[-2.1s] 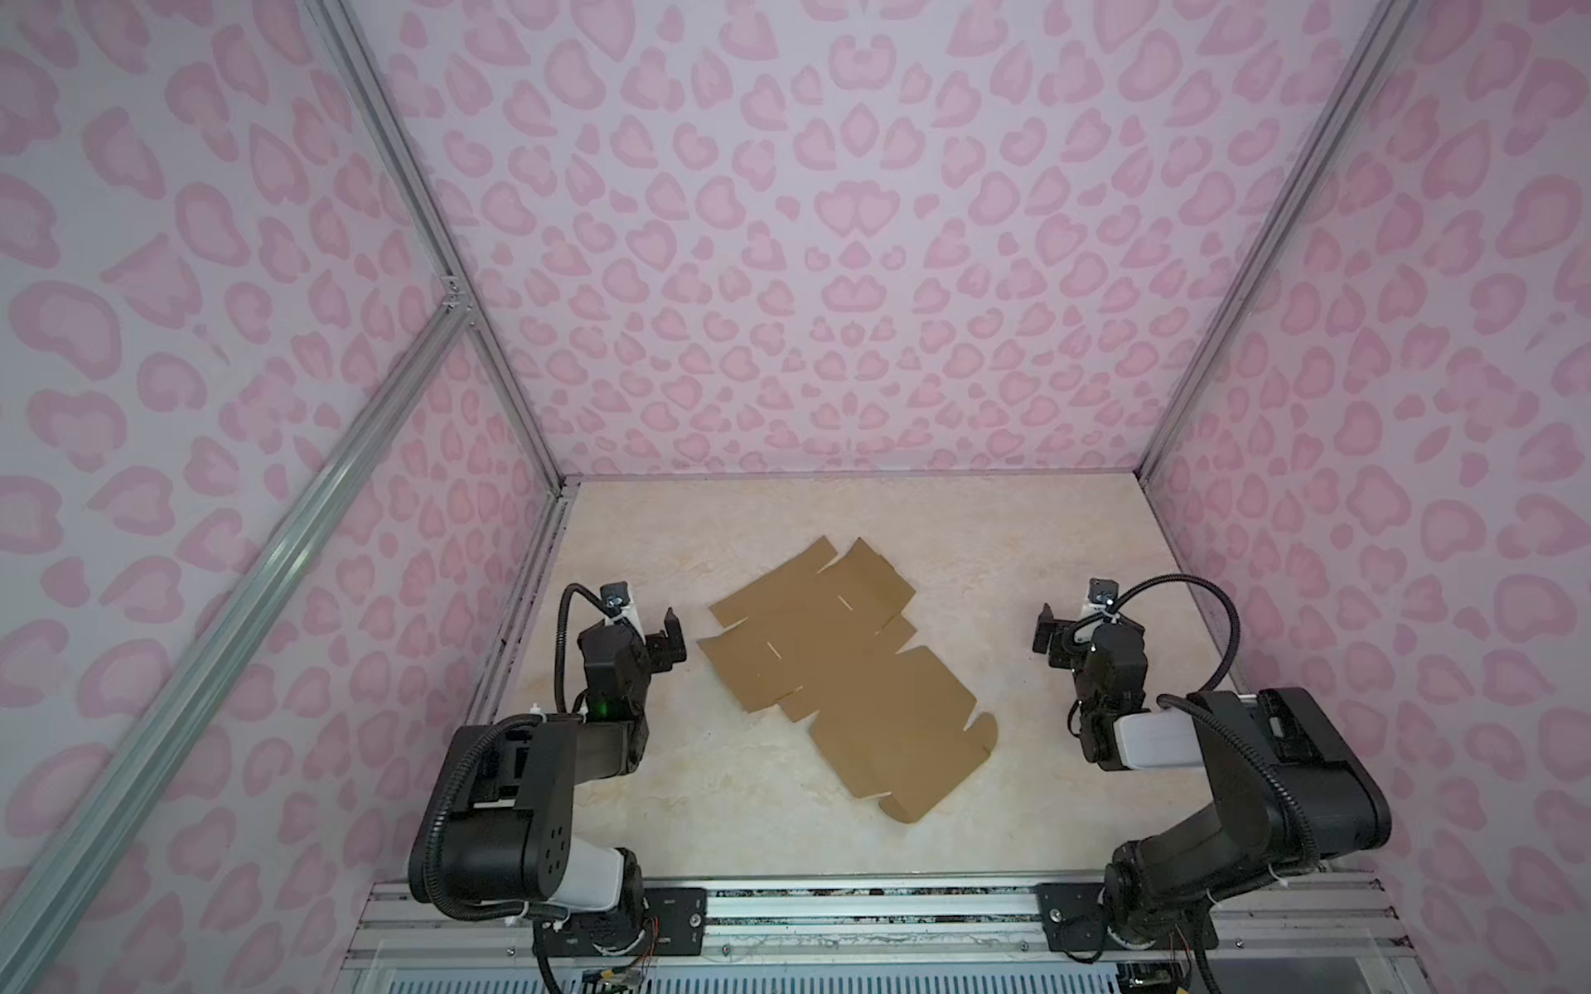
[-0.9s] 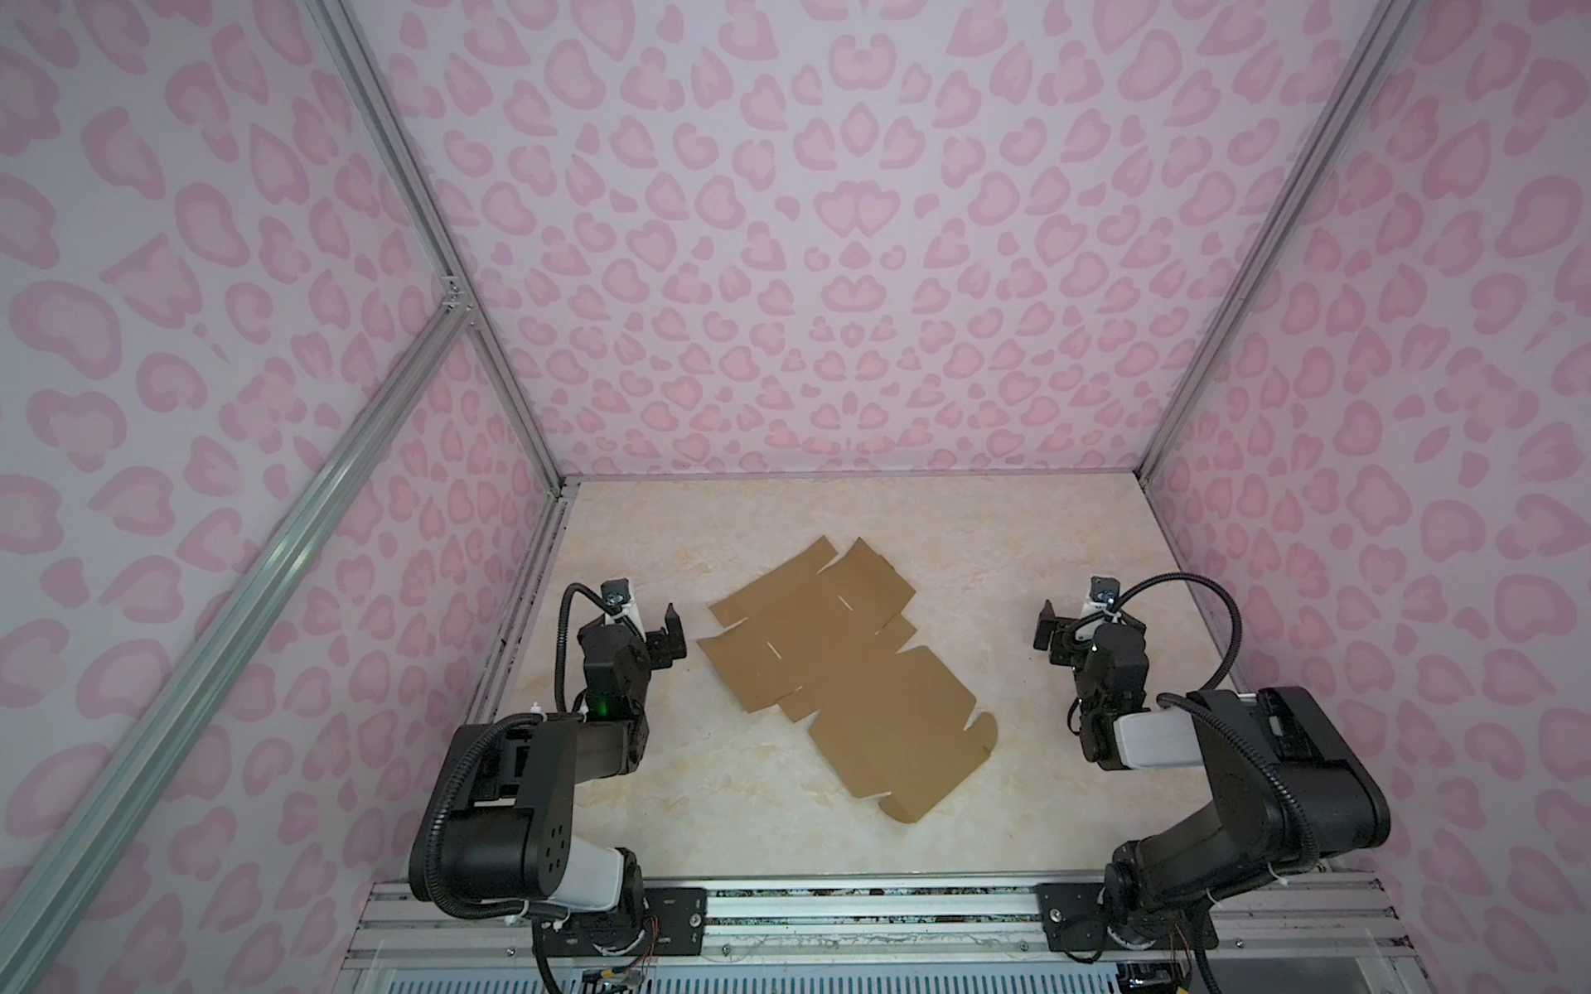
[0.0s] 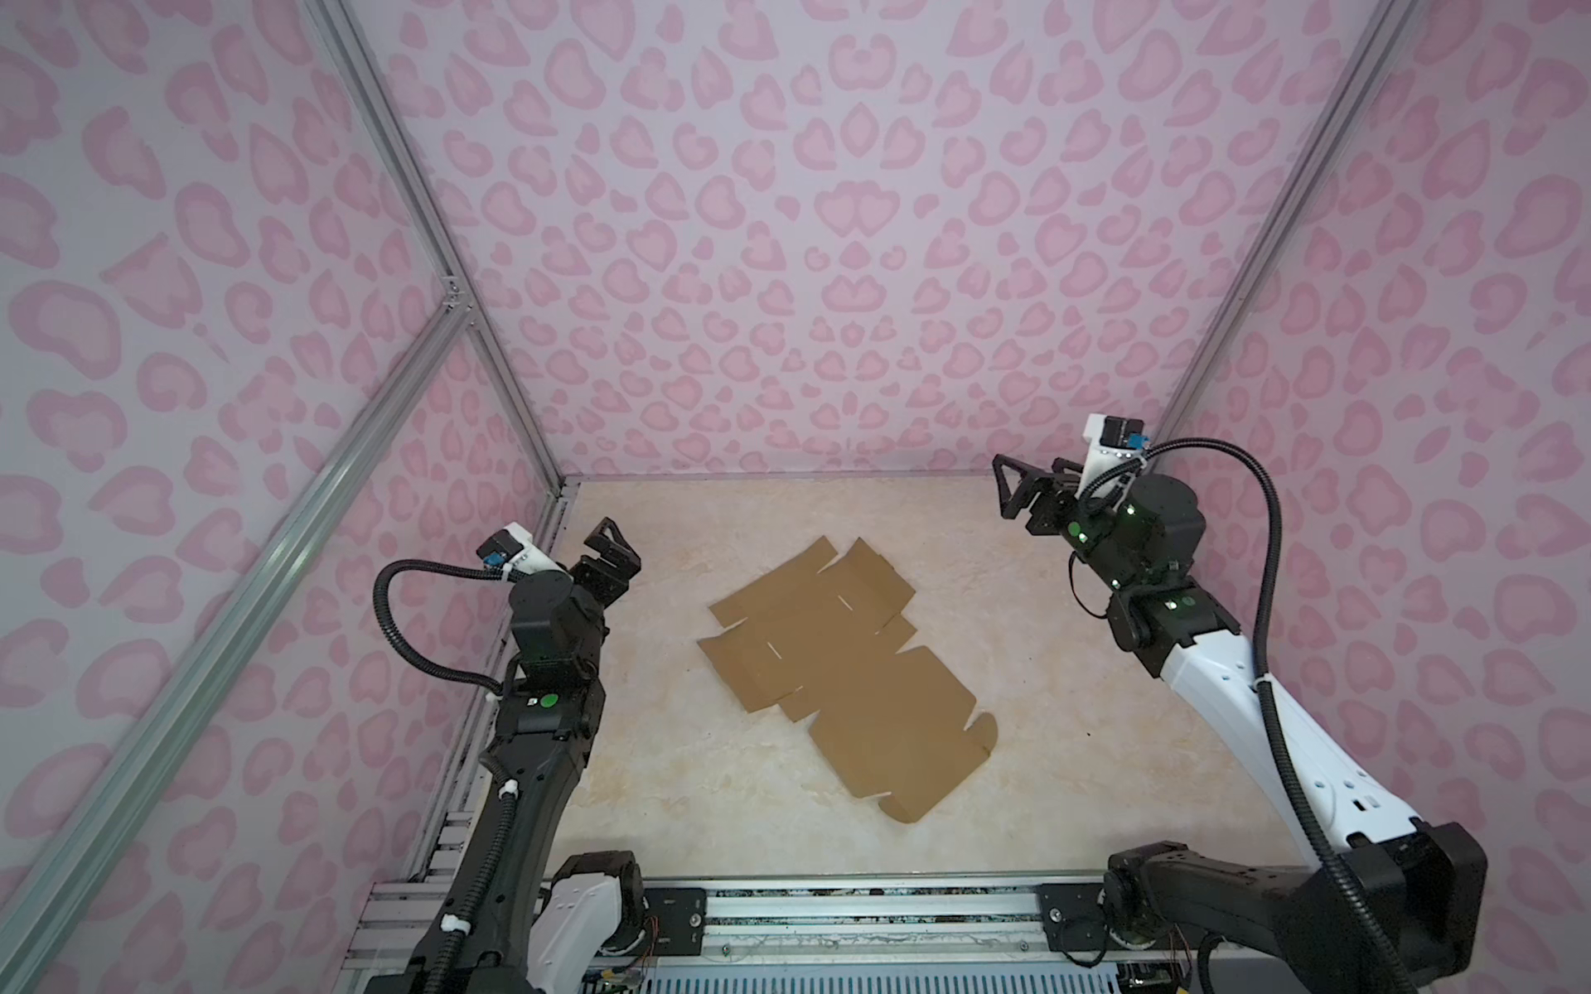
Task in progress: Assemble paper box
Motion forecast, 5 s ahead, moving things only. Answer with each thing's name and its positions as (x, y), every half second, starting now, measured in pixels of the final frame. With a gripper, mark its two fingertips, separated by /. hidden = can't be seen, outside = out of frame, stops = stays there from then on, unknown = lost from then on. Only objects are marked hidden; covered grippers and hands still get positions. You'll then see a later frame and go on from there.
brown cardboard box blank: (848, 673) (848, 673) (848, 673) (848, 673) (848, 673) (848, 673) (850, 673) (855, 667) (855, 654) (865, 656) (876, 658)
robot's left gripper: (563, 562)/(611, 522) (656, 666)/(695, 625) (688, 706)/(721, 671) (700, 700)/(725, 673) (714, 686)/(729, 670) (723, 679)/(730, 671) (728, 667)/(729, 666) (746, 633)/(747, 633) (749, 638)/(751, 638) (775, 637)/(777, 637) (778, 639)/(780, 640)
robot's right gripper: (994, 460)/(1049, 462) (901, 559)/(954, 542) (896, 586)/(944, 566) (887, 597)/(930, 577) (868, 607)/(910, 585) (851, 607)/(892, 583) (841, 605)/(881, 587) (852, 564)/(885, 577) (867, 547)/(890, 574) (862, 518)/(883, 549) (867, 519)/(885, 550)

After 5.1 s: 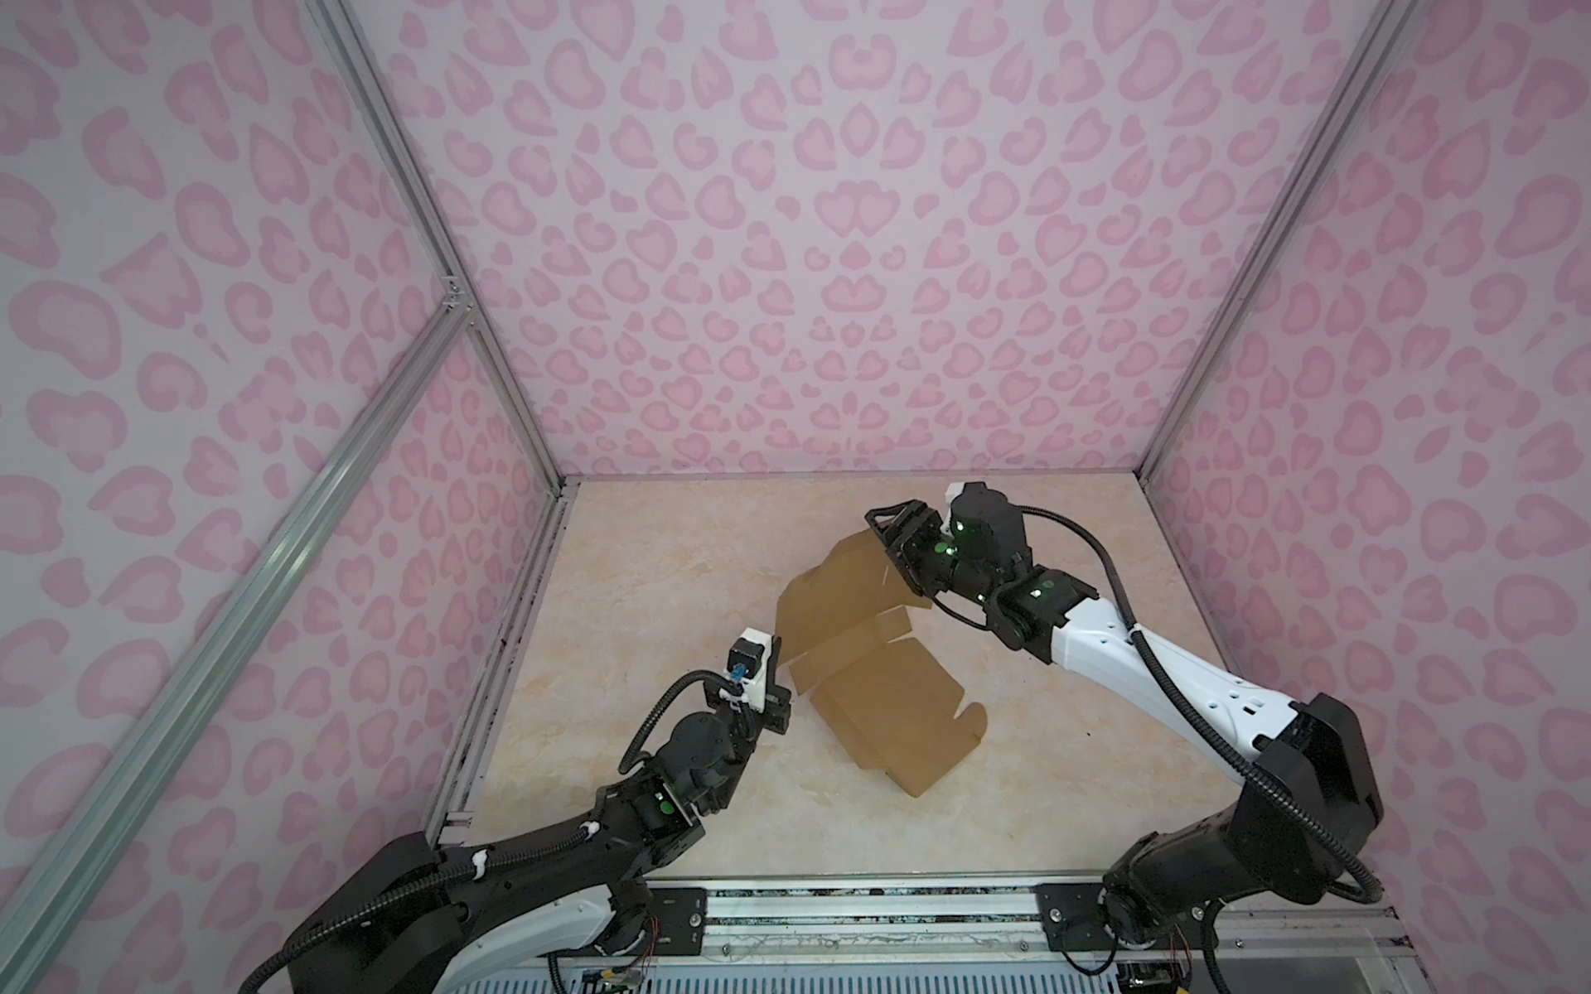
brown cardboard box blank: (878, 659) (880, 661) (880, 661) (880, 653) (882, 644) (894, 633) (914, 629) (921, 632) (928, 636) (962, 636) (969, 643)
robot's left gripper: (779, 640)/(780, 640) (783, 642)/(784, 643) (780, 643)/(782, 644) (778, 645)/(780, 646) (778, 647)/(780, 647) (763, 635)/(791, 645) (718, 621)/(762, 628) (718, 647)/(762, 649) (758, 643)/(799, 653) (782, 545)/(824, 565) (787, 598)/(826, 637)
robot's right gripper: (866, 516)/(885, 547) (863, 523)/(878, 550) (864, 539)/(872, 553) (864, 557)/(870, 569) (859, 549)/(862, 556) (866, 565)/(866, 565) (896, 566)/(896, 566) (915, 589)/(915, 590) (919, 582)/(919, 583) (936, 573)/(936, 573) (940, 586)/(941, 586)

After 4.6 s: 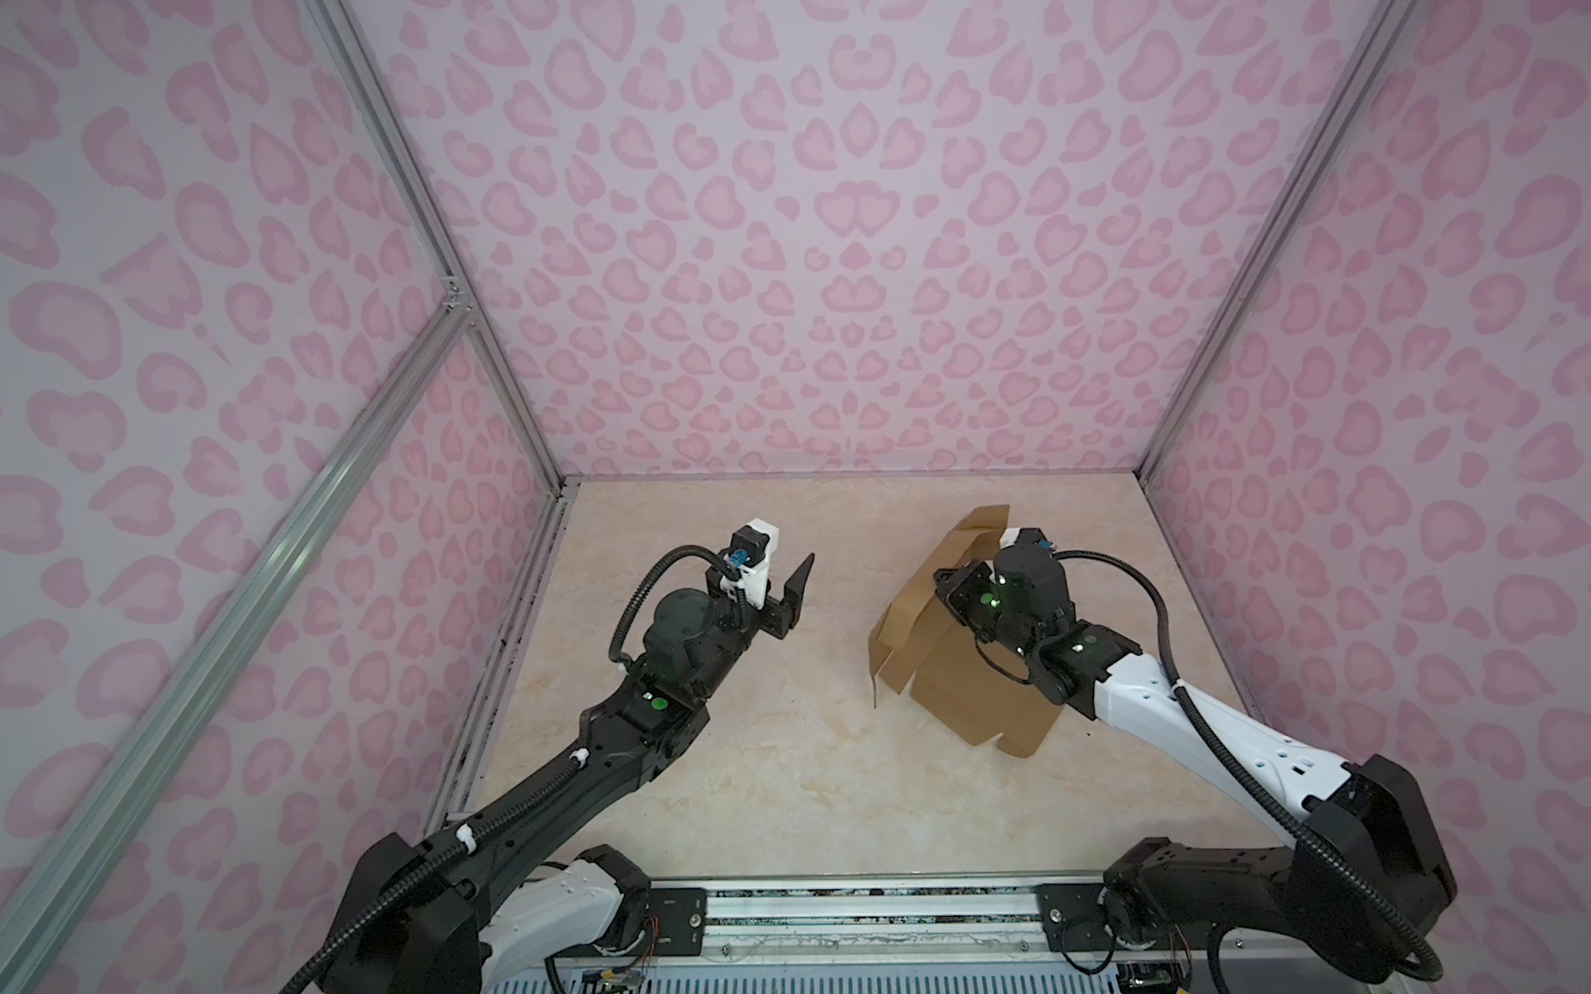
brown cardboard box blank: (967, 636) (969, 645) (972, 652) (976, 659) (980, 665) (951, 653) (947, 657) (954, 649) (970, 646) (976, 660) (976, 671)
robot's left gripper: (773, 537)/(814, 559) (795, 601)/(831, 640) (834, 630)/(864, 678) (856, 638)/(884, 685) (856, 636)/(886, 678) (767, 560)/(815, 591) (768, 572)/(810, 607) (789, 582)/(825, 618) (789, 577)/(826, 613) (810, 591)/(844, 631) (807, 594)/(840, 632)
robot's right gripper: (937, 573)/(937, 573) (939, 587)/(940, 587) (945, 594)/(945, 594) (945, 599)/(945, 600) (946, 598)/(946, 598) (939, 578)/(939, 579) (943, 591)/(943, 592) (959, 584)/(959, 584) (965, 567)/(965, 567) (979, 601)/(979, 601) (974, 601)/(974, 601)

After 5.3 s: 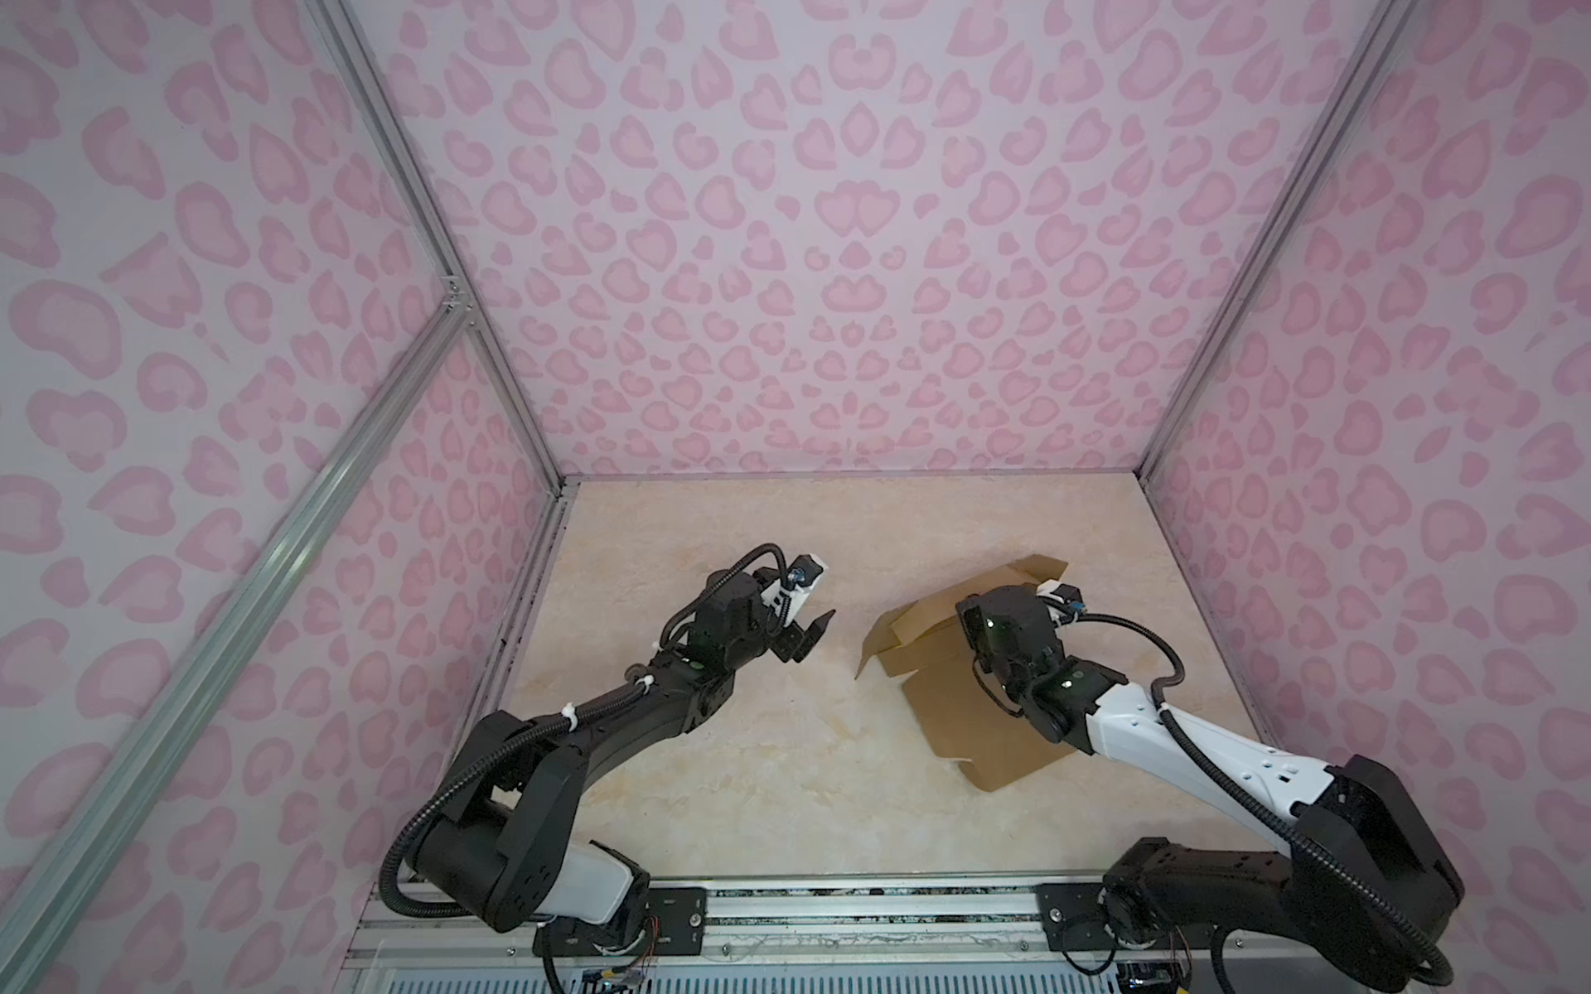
robot's left gripper: (799, 577)/(834, 614) (835, 594)/(864, 637) (850, 605)/(879, 648) (858, 608)/(887, 651) (869, 619)/(893, 655) (880, 628)/(901, 660) (880, 636)/(901, 665) (884, 636)/(903, 660) (889, 643)/(908, 667) stops

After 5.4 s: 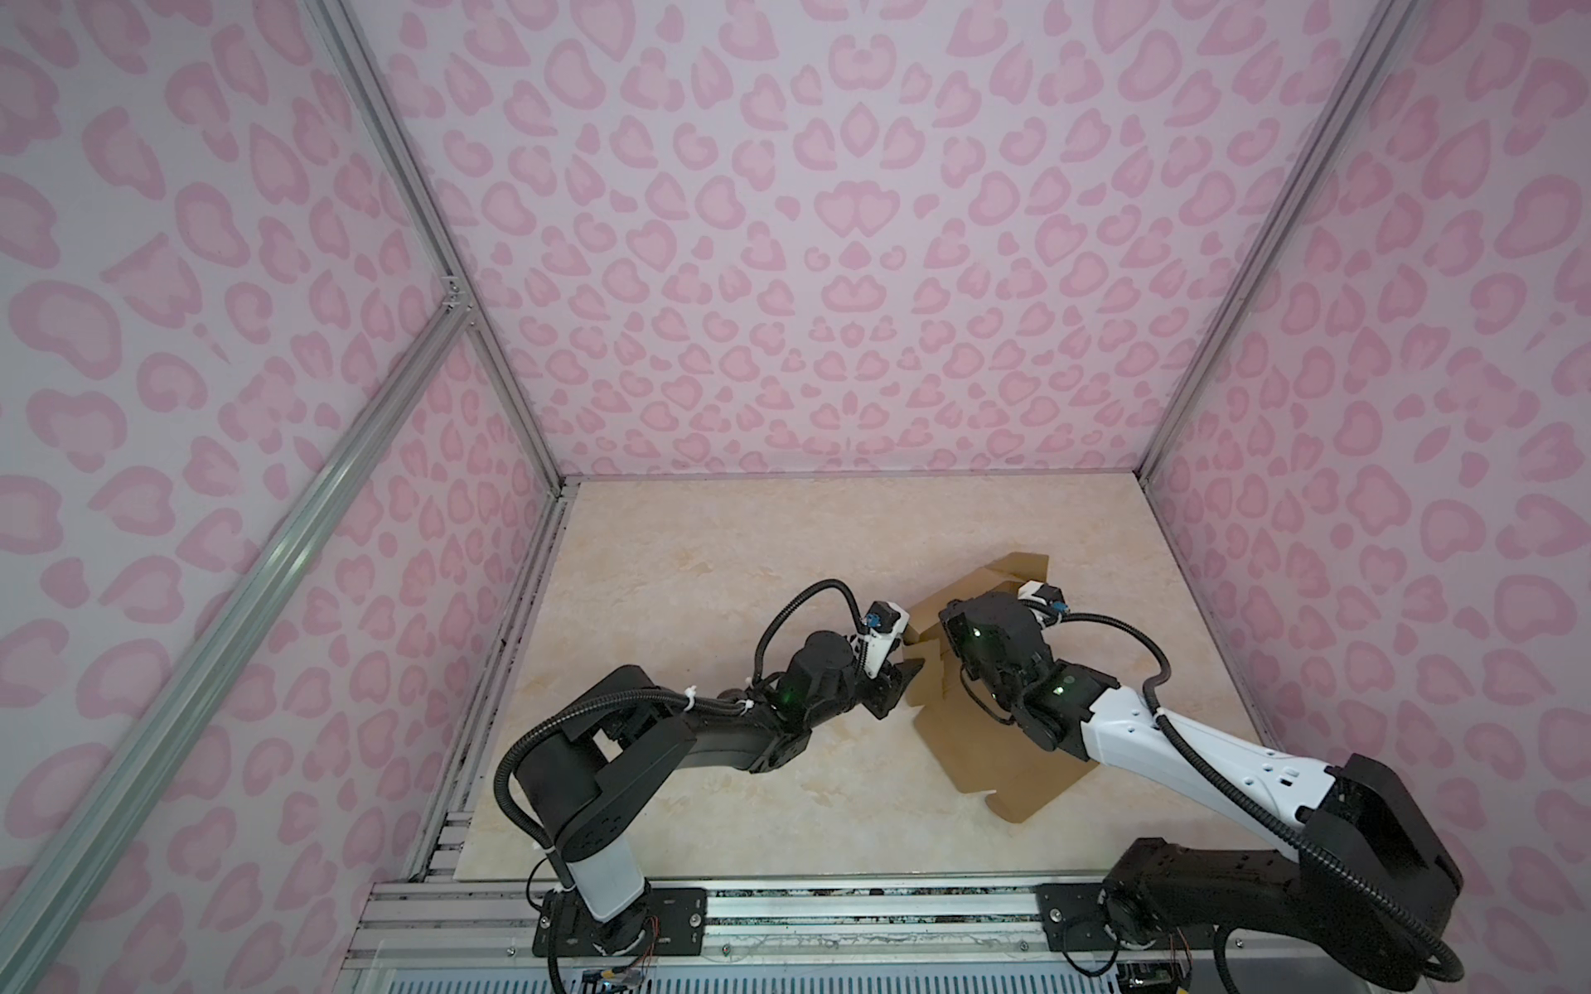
brown cardboard box blank: (997, 686) (992, 689) (984, 691) (974, 693) (964, 698) (949, 705) (926, 717) (896, 728) (877, 747) stops
robot's left gripper: (904, 645)/(925, 665) (905, 643)/(928, 660) (902, 642)/(924, 655) (894, 642)/(915, 652) (886, 636)/(902, 642) (881, 636)/(892, 639) (874, 634)/(875, 634) (839, 639)/(841, 639) (826, 659)/(829, 660) stops
robot's right gripper: (950, 604)/(950, 605) (951, 610)/(951, 610) (951, 615)/(951, 615) (948, 617)/(948, 617) (943, 621)/(943, 621) (936, 619)/(936, 620) (929, 614)/(933, 626) (913, 598)/(921, 615) (861, 568)/(872, 582) (838, 607)/(847, 617) (839, 627)/(848, 635)

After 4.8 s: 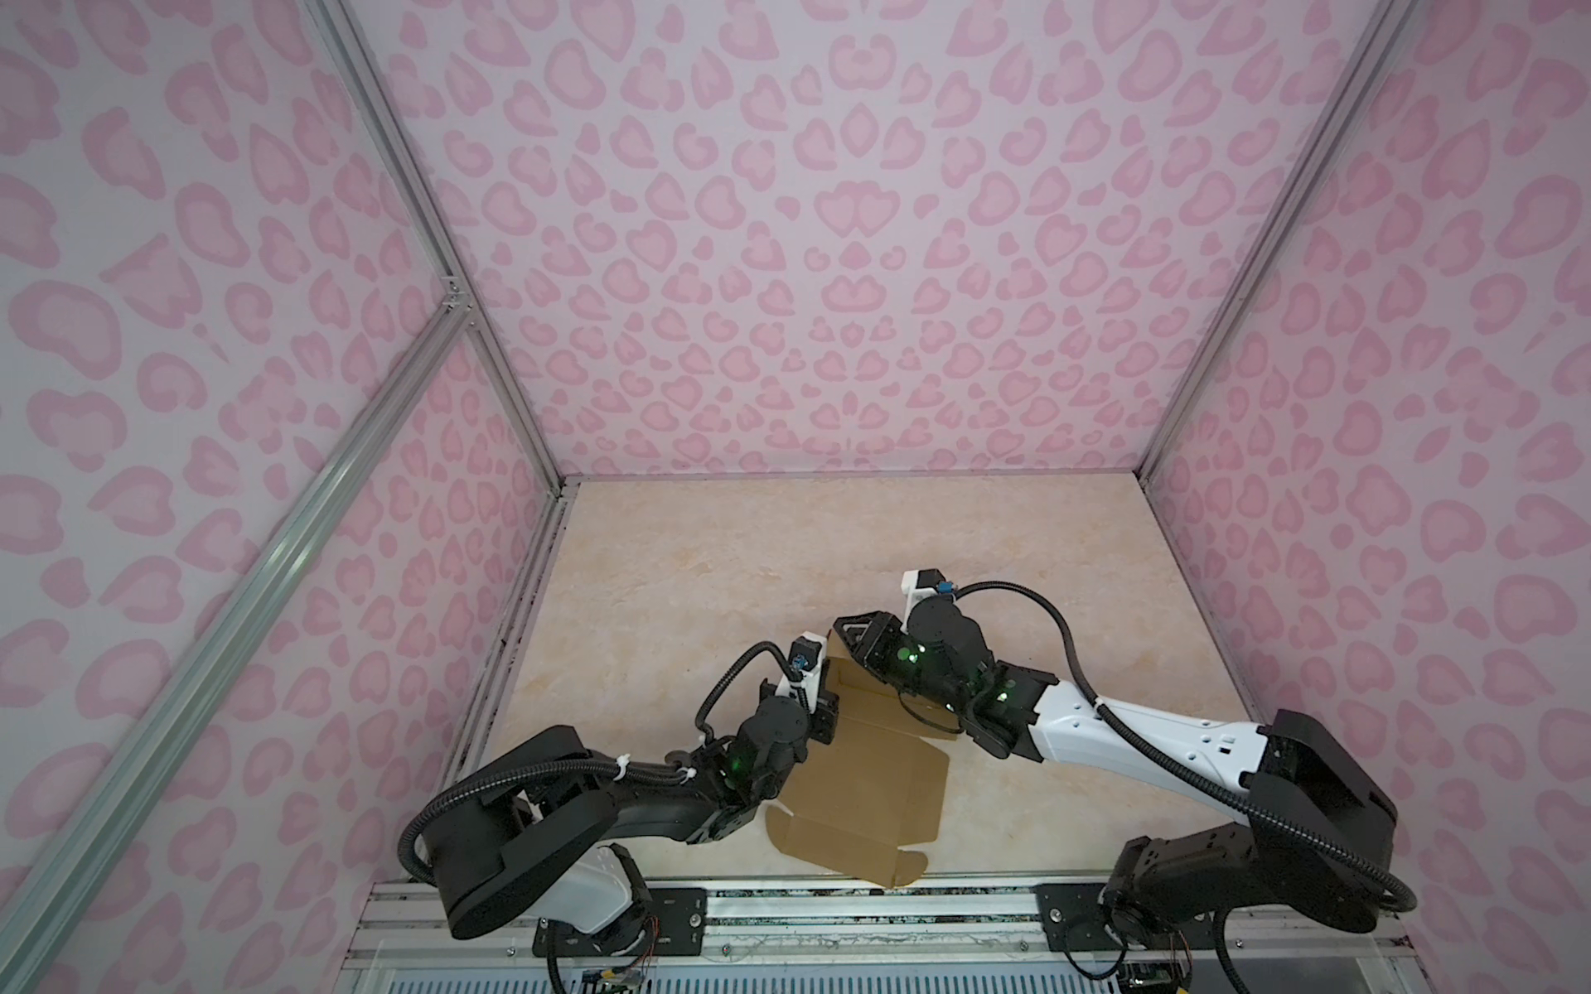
brown cardboard box blank: (868, 753) (870, 750) (870, 750) (870, 748) (868, 748) (862, 746) (853, 744) (844, 743) (839, 746) stops
robot's left gripper: (826, 664)/(829, 665) (825, 667)/(836, 672) (824, 671)/(839, 677) (834, 664)/(842, 668) (839, 664)/(841, 665) (825, 663)/(827, 664) (810, 664)/(812, 664) (791, 665)/(794, 666) stops
robot's right gripper: (837, 622)/(847, 630) (843, 628)/(852, 636) (846, 628)/(854, 635) (847, 628)/(855, 635) (847, 627)/(855, 635) (848, 628)/(856, 636) (853, 625)/(861, 633) (905, 618)/(917, 623) (901, 660)/(916, 664) (886, 659)/(903, 663) (874, 662)/(887, 665)

